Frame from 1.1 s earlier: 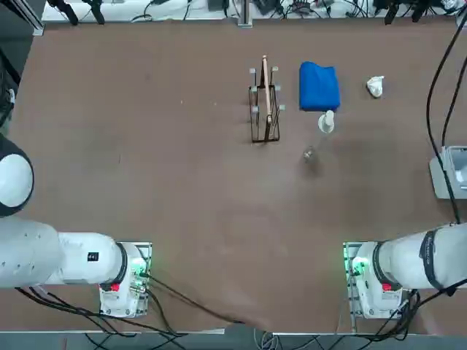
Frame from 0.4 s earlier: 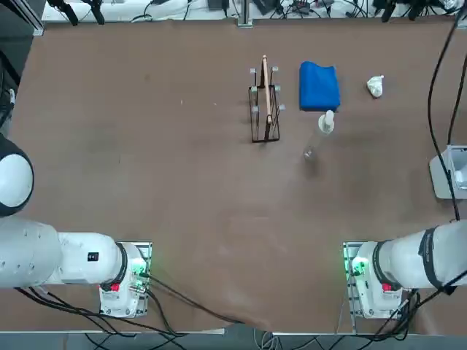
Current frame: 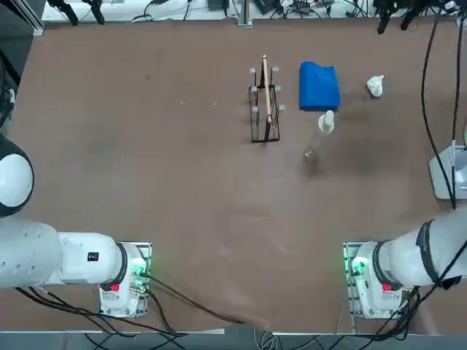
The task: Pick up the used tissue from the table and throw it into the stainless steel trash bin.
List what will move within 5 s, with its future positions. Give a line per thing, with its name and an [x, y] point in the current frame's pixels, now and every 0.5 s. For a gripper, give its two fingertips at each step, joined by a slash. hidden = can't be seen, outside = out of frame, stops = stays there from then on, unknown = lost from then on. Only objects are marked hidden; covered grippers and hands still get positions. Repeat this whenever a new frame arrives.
crumpled white tissue: [375, 86] [375, 86] [375, 86] [375, 86] [376, 87] [382, 86] [394, 89] [425, 105] [456, 121] hidden hidden
right gripper: [379, 34]/[404, 30] [381, 55]/[397, 46] [376, 73]/[386, 61] [371, 86]/[379, 74] [371, 96]/[377, 85] [377, 94]/[382, 86] [382, 93]/[385, 87] outside outside outside outside

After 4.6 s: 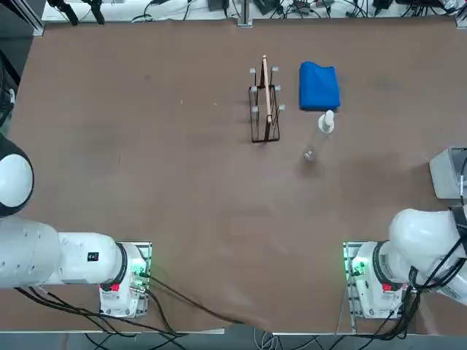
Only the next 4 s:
right gripper: outside outside [447, 72]/[449, 69] [426, 51]/[428, 48] outside outside outside [389, 20]/[417, 17] [394, 22]/[424, 18]

